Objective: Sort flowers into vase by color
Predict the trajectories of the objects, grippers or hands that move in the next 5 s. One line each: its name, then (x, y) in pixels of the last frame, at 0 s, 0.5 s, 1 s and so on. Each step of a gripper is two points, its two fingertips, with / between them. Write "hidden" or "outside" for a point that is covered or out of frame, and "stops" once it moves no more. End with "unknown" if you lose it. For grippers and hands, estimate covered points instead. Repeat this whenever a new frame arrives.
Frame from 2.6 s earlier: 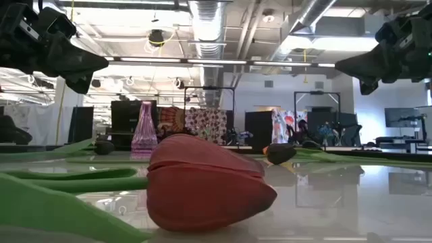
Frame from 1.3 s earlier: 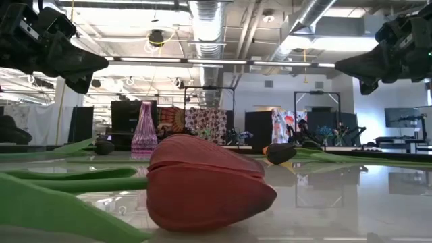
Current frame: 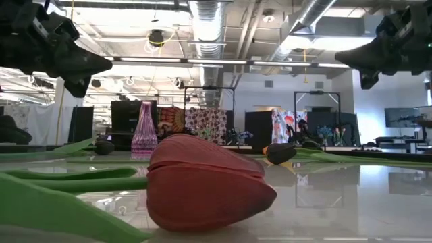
red tulip with straight stem: hidden hidden hidden hidden hidden hidden hidden hidden hidden (235, 128) (191, 68)
robot's left gripper: (111, 65)/(110, 64) (119, 52)/(119, 51) (130, 68)/(130, 68) (136, 74)/(136, 74) (133, 87)/(133, 87) (133, 88)/(133, 88) (133, 88)/(133, 88) (133, 88)/(133, 88) (132, 92)/(132, 92) stops
robot's right gripper: (333, 57)/(333, 58) (309, 53)/(309, 54) (264, 54)/(264, 59) (256, 130)/(258, 131) (257, 157)/(259, 157) (263, 159)/(263, 159) (246, 140)/(247, 141) (255, 149)/(258, 149) (268, 168)/(268, 168) (229, 112)/(229, 112) (181, 33)/(181, 33)

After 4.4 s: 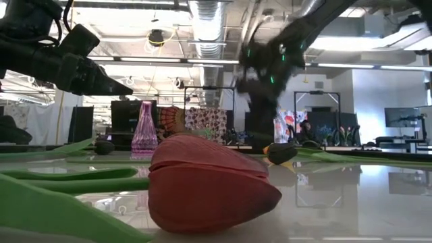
red tulip with straight stem: (244, 140) (200, 80) (162, 35) (155, 48) (155, 52) (153, 60) (153, 78) stops
robot's left gripper: (132, 92)/(132, 92) (132, 92)/(132, 92) (132, 92)/(132, 92) (131, 95)/(131, 95) (131, 96)/(131, 96) (131, 96)/(131, 96) (129, 101)/(129, 101) stops
robot's right gripper: (241, 128)/(241, 128) (187, 39)/(187, 40) (159, 45)/(159, 45) (154, 58)/(154, 58) (153, 63)/(153, 63) (149, 66)/(151, 68) (149, 70)/(157, 76) (187, 64)/(195, 72) (259, 62)/(265, 74) (301, 52)/(300, 71) outside/(167, 19)

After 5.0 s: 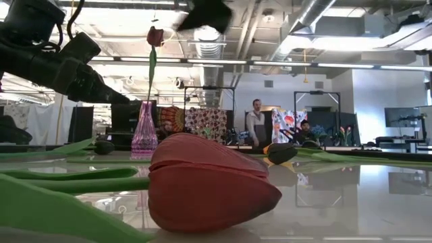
red tulip with curved stem: (141, 190) (141, 190) (141, 190) (141, 190) (142, 190) (147, 138) (150, 65) (156, 88) (158, 118) (160, 149) (161, 161)
robot's left gripper: (129, 102)/(129, 102) (119, 120)/(119, 121) (109, 135)/(109, 135) stops
robot's right gripper: outside/(167, 19) outside outside outside outside outside (155, 75)/(153, 75) (167, 81)/(155, 75) (120, 63)/(161, 83) (123, 74)/(155, 96) (130, 122)/(156, 144)

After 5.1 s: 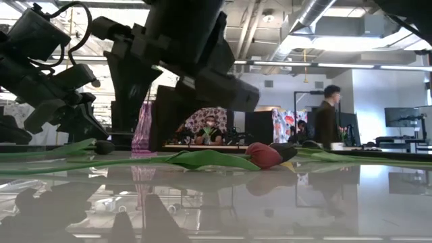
red tulip with curved stem: (161, 161) (161, 161) (159, 162) (142, 110) hidden hidden (181, 16) (175, 33) (167, 40) (157, 45) (153, 54)
black tulip: (203, 158) (203, 158) (203, 158) (186, 157) stops
robot's right gripper: (130, 124)/(156, 146) (134, 156)/(159, 177) (154, 168)/(163, 174) (156, 107)/(158, 108) (192, 6)/(193, 6) (188, 25)/(188, 25) (180, 26)/(180, 26) (171, 36)/(172, 36) (165, 40)/(165, 40) (156, 41)/(156, 41) (156, 47)/(156, 47)

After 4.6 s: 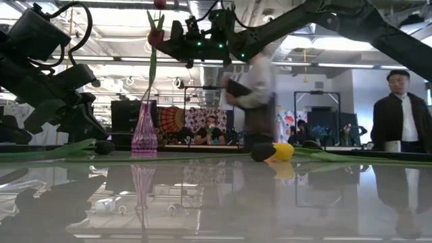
red tulip with curved stem: (155, 46) (153, 56) (152, 67) (151, 77) stops
black tulip: (188, 157) (188, 157) (188, 157) (188, 157) (188, 157) (188, 157) (188, 157) (188, 157) (188, 157) (192, 130) (196, 103)
robot's right gripper: (156, 45)/(156, 45) (156, 49)/(156, 49) (152, 57)/(153, 58) (153, 60)/(156, 64) (170, 66)/(175, 72) (193, 83)/(202, 92) (194, 96)/(206, 105) (173, 121)/(173, 120) (192, 157)/(194, 156) (200, 165)/(200, 165) (203, 100)/(203, 100)

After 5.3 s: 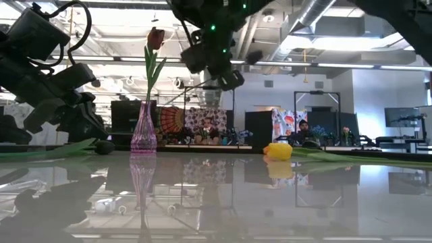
black tulip: (209, 80) (205, 77) (188, 58) (185, 59) (184, 59) (183, 59) (179, 61) (174, 64) (170, 64) (165, 62) (168, 69)
robot's right gripper: (216, 77)/(216, 77) (215, 79)/(215, 79) (198, 57)/(198, 57) (188, 56)/(188, 56) (186, 63)/(186, 63) (184, 58)/(183, 58) (183, 59)/(182, 58) (176, 66)/(176, 66) (169, 62)/(168, 61) (165, 61)/(161, 54) (173, 67)/(170, 55)

